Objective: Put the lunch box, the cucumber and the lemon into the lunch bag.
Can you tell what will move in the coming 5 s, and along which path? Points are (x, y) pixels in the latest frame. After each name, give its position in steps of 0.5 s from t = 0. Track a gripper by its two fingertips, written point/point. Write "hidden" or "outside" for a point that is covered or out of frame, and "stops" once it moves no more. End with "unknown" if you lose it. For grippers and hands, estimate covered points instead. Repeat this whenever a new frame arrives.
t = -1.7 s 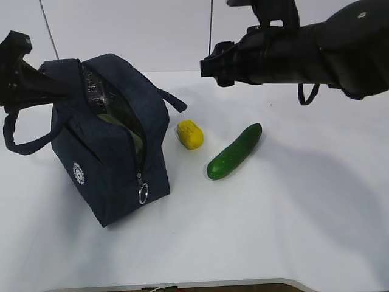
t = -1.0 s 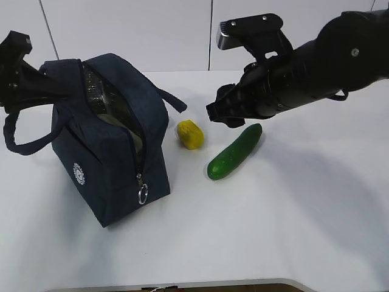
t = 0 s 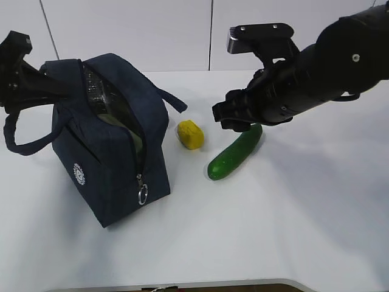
green cucumber: (235, 153) (235, 153) (235, 153) (235, 153) (235, 153) (235, 153) (235, 153) (235, 154) (241, 152) (244, 130) (222, 83)
robot's right gripper: (224, 125)/(247, 119) (230, 128)/(256, 131) (241, 126)/(267, 133) (235, 130)/(259, 137) (229, 143)/(260, 154) (223, 147)/(252, 159) (221, 148)/(248, 159) (225, 149)/(244, 157) (231, 149)/(250, 156) (239, 128)/(259, 130) (217, 77)/(238, 77)

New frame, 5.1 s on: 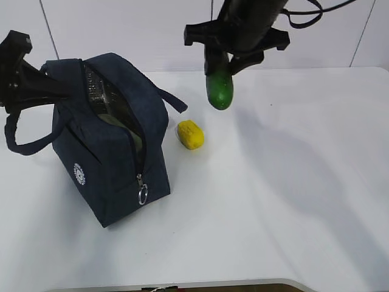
navy lunch bag: (109, 139) (109, 139) (111, 137) (113, 138) (114, 137) (114, 138) (110, 139) (95, 141) (84, 140) (73, 138) (65, 136)
green cucumber: (219, 76) (165, 68) (112, 70) (120, 95) (122, 104) hidden hidden hidden hidden hidden hidden
pale green lunch box: (114, 149) (114, 149) (115, 149) hidden hidden hidden (114, 151) (100, 150) (88, 149) (77, 148) (70, 146)
robot's left gripper: (69, 92)/(69, 92) (69, 92)/(69, 92) (71, 90)/(71, 89) (73, 88)/(73, 88) (73, 87)/(73, 87) (73, 87)/(73, 87) (68, 89)/(69, 89) (34, 94)/(34, 94) (27, 94)/(27, 94) (0, 92)/(0, 92) outside
robot's right gripper: (207, 73)/(228, 73) (154, 68)/(174, 70) (108, 69)/(130, 68) (114, 98)/(133, 96) (115, 109)/(136, 106) (115, 110)/(136, 105) (140, 69)/(161, 62) (169, 68)/(190, 58) (185, 75)/(204, 66) (179, 103)/(197, 95) (174, 115)/(199, 103)

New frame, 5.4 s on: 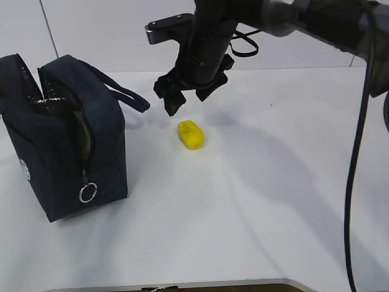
yellow lemon: (190, 134) (190, 134) (190, 134) (190, 134) (193, 134) (197, 133) (198, 124) (189, 99) (178, 70) (127, 49) (80, 56)
robot's left gripper: outside outside outside outside outside outside outside outside outside (2, 87)/(2, 87) (4, 85)/(5, 85)
robot's right gripper: (172, 115)/(198, 102) (171, 129)/(196, 116) (172, 135)/(198, 123) (174, 143)/(199, 130) (182, 139)/(203, 129) (188, 136)/(203, 130) (189, 129)/(204, 123) (180, 101)/(196, 96) (169, 72)/(186, 68) (118, 46)/(138, 51) (66, 57)/(89, 59)

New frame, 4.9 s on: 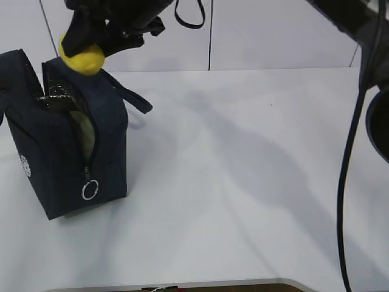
yellow lemon: (81, 54) (70, 71) (68, 74) (66, 76) (78, 103) (94, 134) hidden hidden hidden hidden hidden
robot's right gripper: (70, 52)/(93, 56) (59, 73)/(82, 71) (58, 75)/(79, 70) (56, 75)/(77, 69) (54, 79)/(77, 71) (51, 81)/(79, 71) (70, 75)/(97, 63) (107, 62)/(135, 54) (100, 56)/(124, 54) (91, 75)/(115, 74) (92, 72)/(111, 71)

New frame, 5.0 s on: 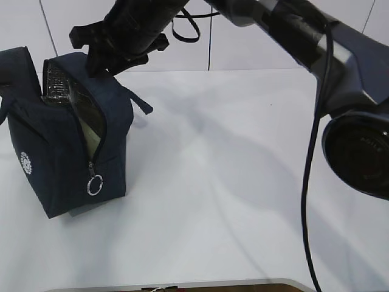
navy lunch bag: (69, 133) (68, 133) (75, 132) (92, 111) (109, 96) (115, 93) (114, 103) (131, 115) (157, 122) (169, 126) (178, 135)
pale green lunch box: (75, 147) (75, 147) (81, 147) (98, 127) (115, 112) (120, 111) (119, 119) (135, 130) (161, 137) (172, 141) (180, 148)
robot's left gripper: (8, 81)/(8, 80) (8, 80)/(8, 80) (31, 78)/(31, 77) (38, 59)/(38, 59) (68, 45)/(68, 45) (70, 45)/(70, 45) (70, 46)/(70, 46) (78, 61)/(78, 61) (117, 72)/(117, 72) (130, 67)/(130, 67) (149, 81)/(149, 81)
robot's right gripper: (92, 72)/(111, 71) (102, 73)/(103, 73) (110, 76)/(111, 76) (123, 49)/(123, 49) (131, 35)/(132, 35) (135, 41)/(135, 41) (136, 45)/(136, 44) (152, 51)/(153, 50) (185, 59)/(185, 59) (198, 69)/(199, 69) (214, 86)/(215, 86)

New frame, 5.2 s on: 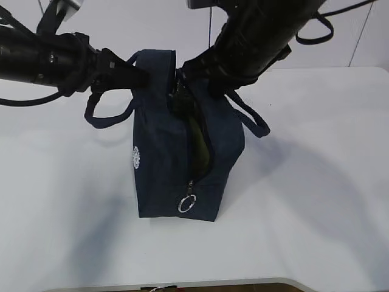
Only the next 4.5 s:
robot's right gripper: (213, 94)/(213, 94) (205, 89)/(205, 89) (200, 82)/(203, 81) (198, 58)/(219, 53) (189, 87)/(208, 79) (208, 134)/(226, 122) (210, 191)/(225, 175) (207, 214)/(220, 193) (206, 210)/(215, 183) (197, 231)/(204, 204)

